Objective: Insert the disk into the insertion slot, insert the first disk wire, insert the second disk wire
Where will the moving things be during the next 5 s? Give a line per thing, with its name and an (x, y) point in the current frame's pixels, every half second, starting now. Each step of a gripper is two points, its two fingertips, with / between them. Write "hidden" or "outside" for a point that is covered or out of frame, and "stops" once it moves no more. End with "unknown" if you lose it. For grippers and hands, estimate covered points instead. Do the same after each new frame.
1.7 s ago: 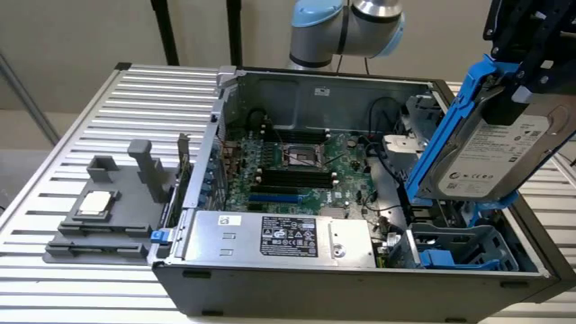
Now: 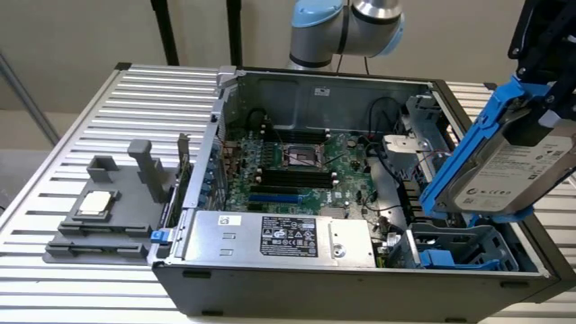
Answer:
hard disk in blue caddy: (517, 157) (520, 164) (520, 171) (517, 176) (515, 182) (515, 186) (513, 189) (511, 191) (508, 193) stops
gripper: (506, 119)/(520, 137) (507, 128)/(521, 147) (508, 136)/(522, 156) (504, 143)/(517, 163) (501, 149)/(514, 169) (502, 154)/(515, 174) (501, 156)/(513, 176) (498, 159)/(510, 179) (495, 163)/(507, 183) stops

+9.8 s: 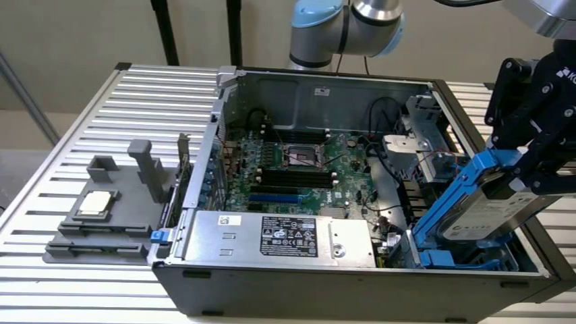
hard disk in blue caddy: (497, 202) (496, 203) (494, 204) (493, 206) (491, 207) (488, 209) (486, 210) (483, 212) (481, 214) (479, 216) (476, 219)
gripper: (484, 172)/(496, 192) (483, 174)/(494, 193) (482, 175)/(493, 194) (480, 177)/(491, 196) (477, 180)/(488, 199) (475, 181)/(485, 200) (472, 183)/(482, 202) (469, 185)/(478, 204) (466, 187)/(475, 205) (463, 188)/(472, 207) (460, 190)/(469, 209)

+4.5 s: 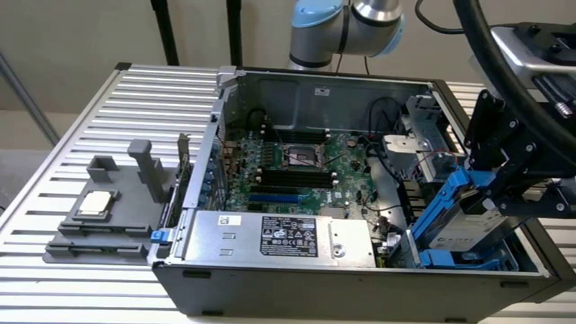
hard disk in blue caddy: (479, 216) (476, 219) (474, 221) (472, 224) (472, 224) (468, 228) (459, 238) (451, 248) (444, 257) stops
gripper: (463, 188)/(472, 207) (460, 190)/(469, 209) (458, 192)/(467, 211) (455, 198)/(463, 216) (455, 198)/(463, 217) (455, 198)/(463, 216) (455, 197)/(464, 217) (453, 192)/(466, 222) (453, 191)/(468, 223) (459, 191)/(474, 223) (461, 195)/(472, 220)

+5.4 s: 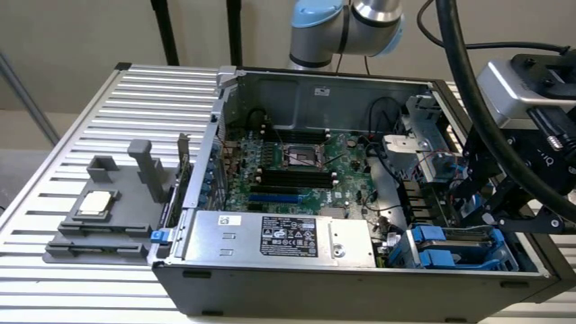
gripper: (461, 195)/(472, 220) (461, 195)/(472, 220) (461, 195)/(472, 220) (464, 195)/(475, 220) (482, 196)/(494, 221) (498, 193)/(511, 218) (513, 192)/(527, 217) (510, 197)/(524, 221) (502, 201)/(514, 225) (490, 204)/(502, 228) (482, 205)/(493, 229)

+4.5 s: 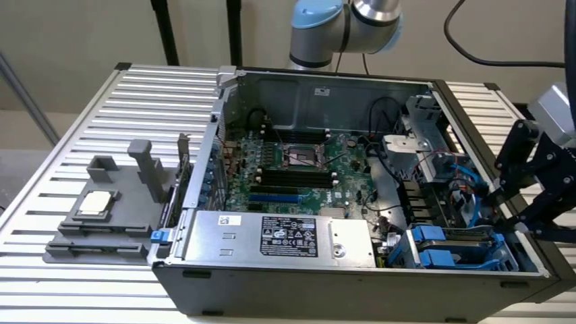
gripper: (490, 204)/(502, 228) (482, 205)/(493, 229) (474, 201)/(485, 224) (467, 189)/(484, 223) (464, 187)/(485, 228) (466, 195)/(487, 236) (467, 200)/(488, 243) (471, 206)/(494, 251) (479, 207)/(502, 252) stops

